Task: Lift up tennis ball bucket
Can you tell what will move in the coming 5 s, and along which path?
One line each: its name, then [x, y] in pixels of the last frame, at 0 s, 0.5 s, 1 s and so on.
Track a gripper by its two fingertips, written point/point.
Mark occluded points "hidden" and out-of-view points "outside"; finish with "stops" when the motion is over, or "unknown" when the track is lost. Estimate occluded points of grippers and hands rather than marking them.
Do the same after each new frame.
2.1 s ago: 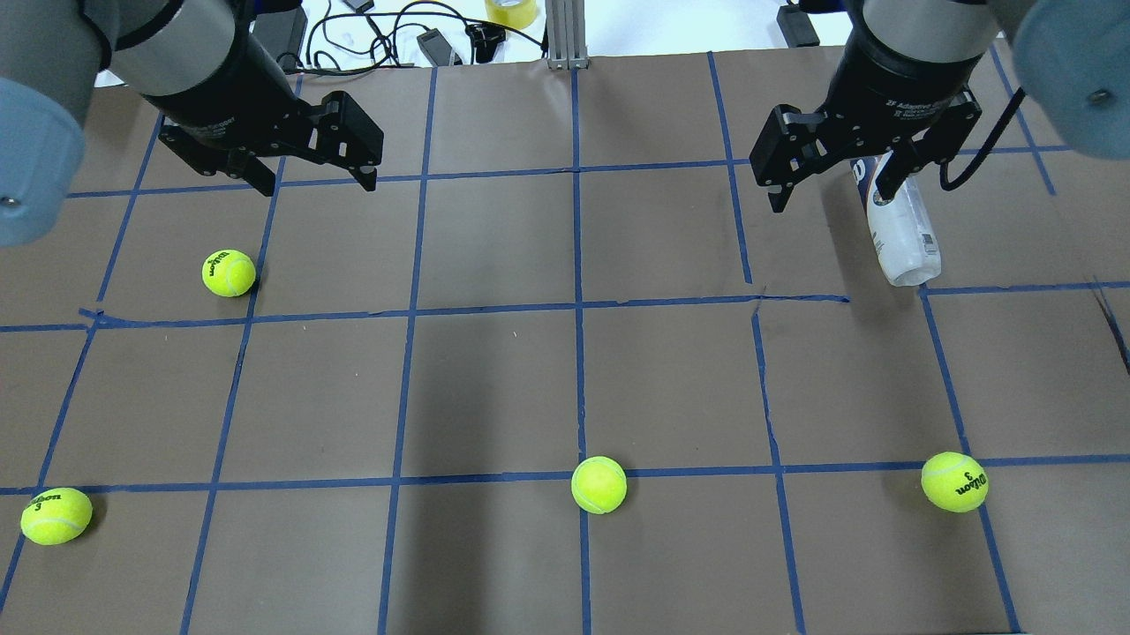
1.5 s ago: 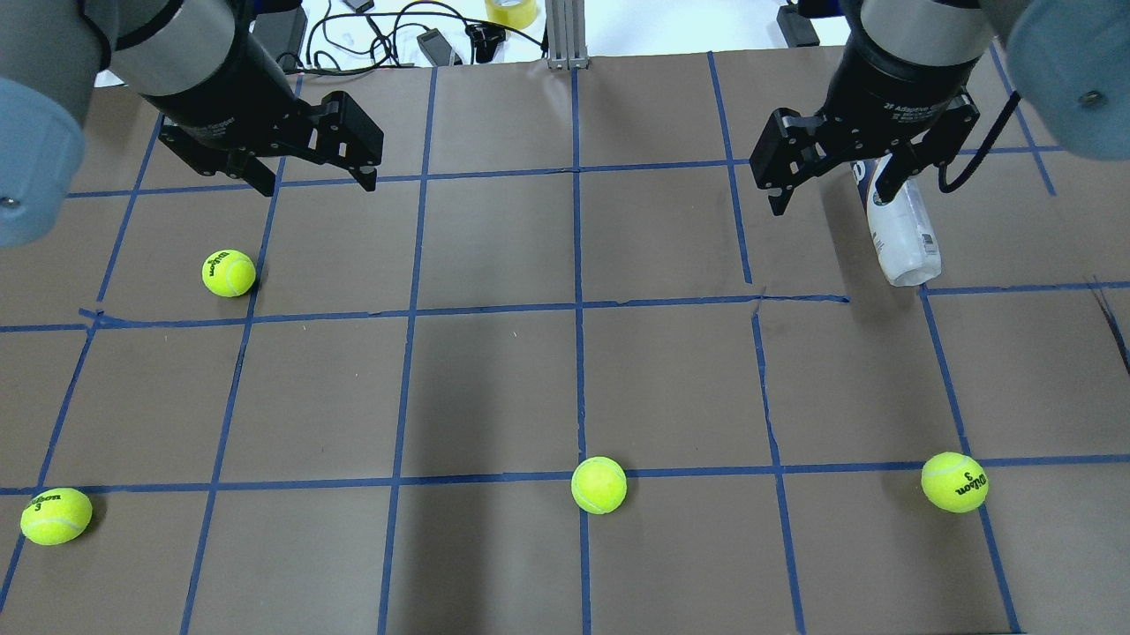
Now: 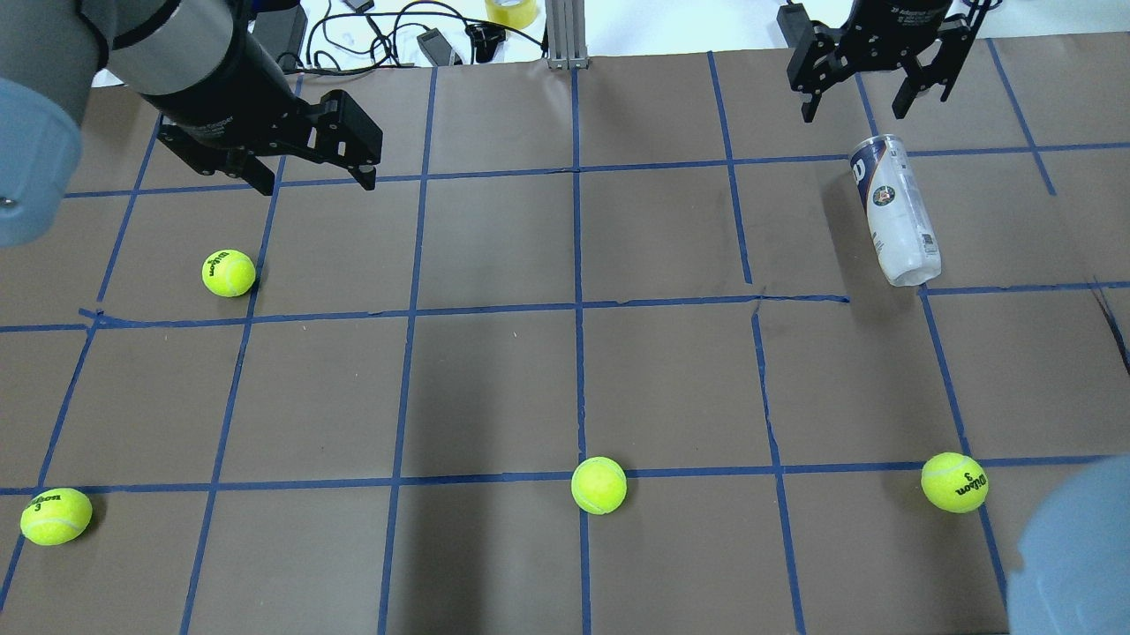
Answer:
white and navy tennis ball can: [897, 210] [897, 210] [897, 210] [897, 210] [897, 210] [897, 210] [898, 207] [884, 191] [816, 184] [701, 195] [630, 229]
robot's right gripper: [811, 116]/[895, 113] [858, 87]/[931, 85] [868, 111]/[933, 108] [858, 137]/[918, 130] [858, 163]/[916, 158] [857, 173]/[914, 169] [857, 175]/[902, 173] [849, 156]/[887, 150] [765, 146]/[799, 131] [632, 174]/[660, 149] [565, 216]/[588, 185]

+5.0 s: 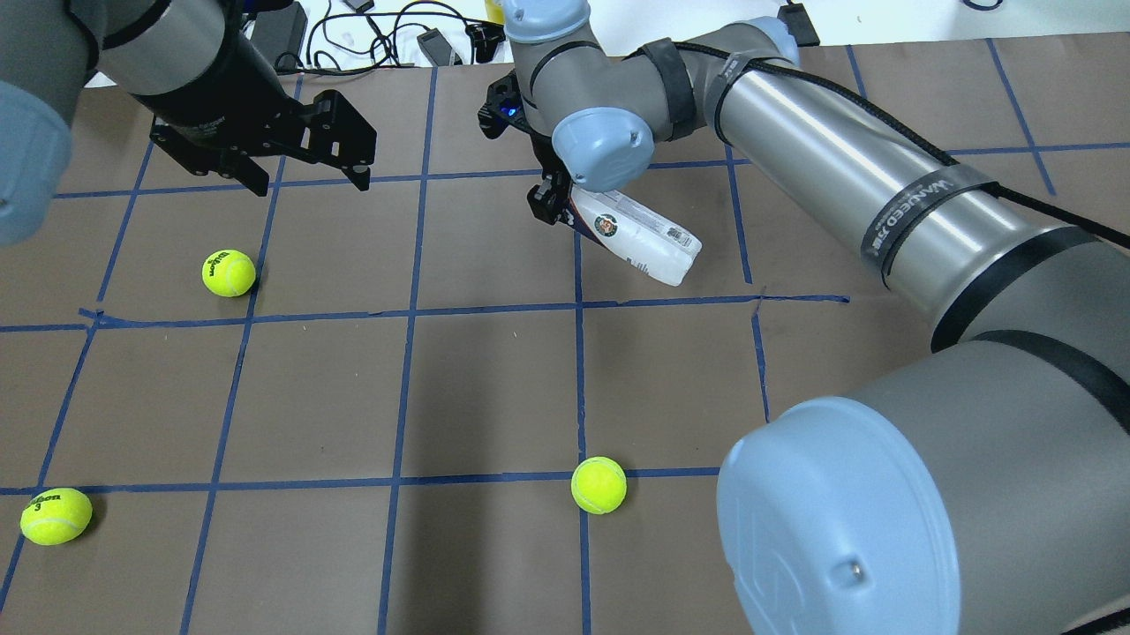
white and navy tennis ball can: [627, 231] [601, 249] [573, 258] [541, 276] [530, 280] [523, 280] [519, 266] [517, 261] [517, 256] [527, 257] [535, 258]
robot's left gripper: [271, 188]/[363, 181] [266, 187]/[357, 182] [264, 191]/[356, 186] [267, 197]/[358, 193] [269, 200]/[359, 194] [273, 194]/[362, 187] [314, 195]/[388, 181] [378, 216]/[438, 197] [412, 239]/[463, 220] [446, 245]/[485, 216] [452, 249]/[485, 220]
robot's right gripper: [564, 218]/[586, 186] [541, 256]/[552, 219] [516, 278]/[518, 240] [491, 304]/[484, 268] [485, 312]/[475, 266] [501, 298]/[498, 244] [558, 255]/[568, 205] [641, 219]/[662, 174] [679, 185]/[720, 145] [719, 150]/[792, 112] [740, 166]/[832, 142]

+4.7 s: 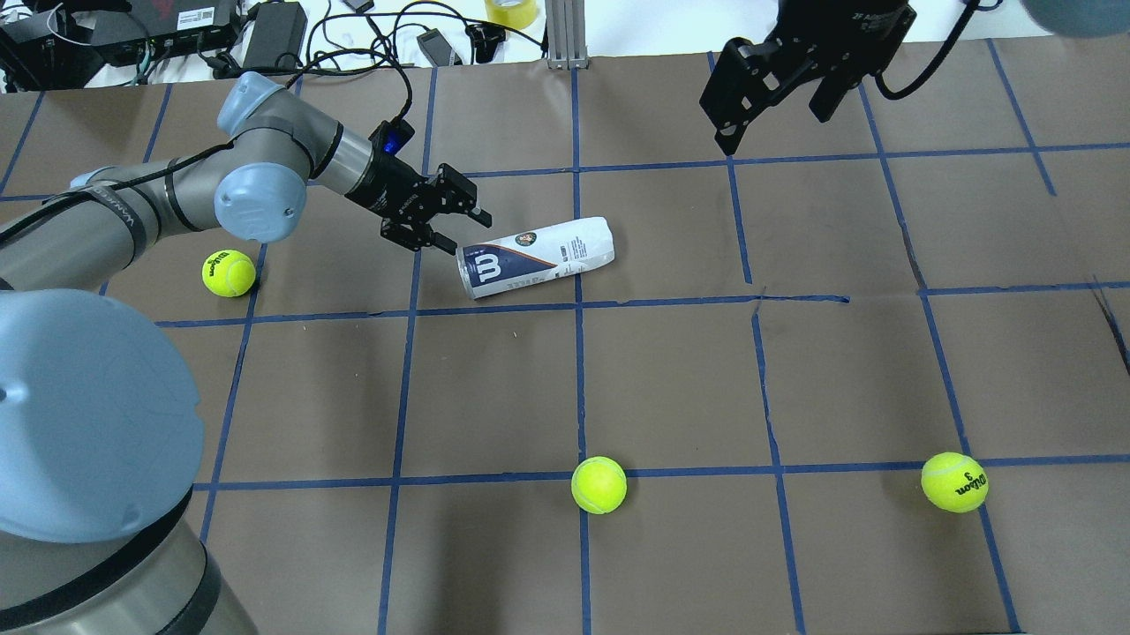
white and navy tennis ball can: [535, 258] [535, 258] [539, 255] [543, 244] [514, 213] [490, 191] [480, 193] [470, 190] [480, 190] [483, 182] [484, 180]
robot's left gripper: [454, 248]/[489, 219] [450, 257]/[482, 225] [476, 264]/[498, 233] [498, 242]/[503, 235] [503, 202]/[506, 199] [479, 154]/[482, 152] [486, 165]/[490, 165] [480, 167]/[484, 167] [494, 170]/[498, 170] [476, 165]/[522, 166] [454, 120]/[530, 121]
robot's right gripper: [726, 148]/[813, 119] [753, 160]/[849, 141] [752, 164]/[850, 152] [754, 170]/[851, 158] [755, 171]/[852, 159] [757, 175]/[855, 163] [758, 179]/[856, 167] stops

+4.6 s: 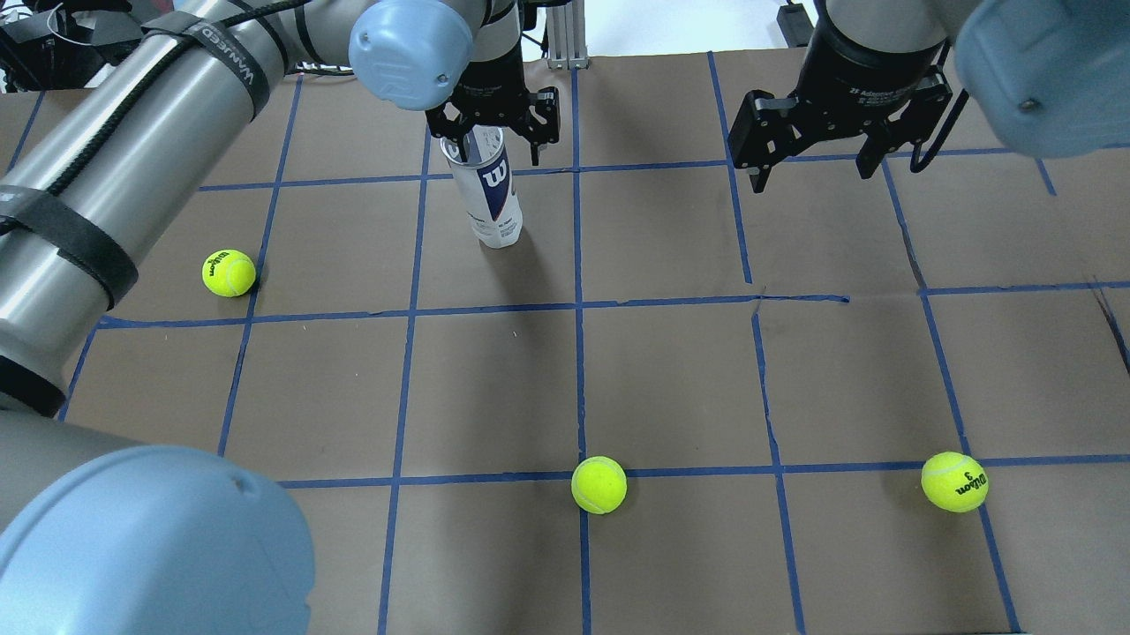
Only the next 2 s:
robot's left gripper: [470, 158]/[527, 159] [446, 115]/[525, 116] [390, 184]/[480, 186] [286, 209]/[376, 215] [269, 201]/[360, 207]

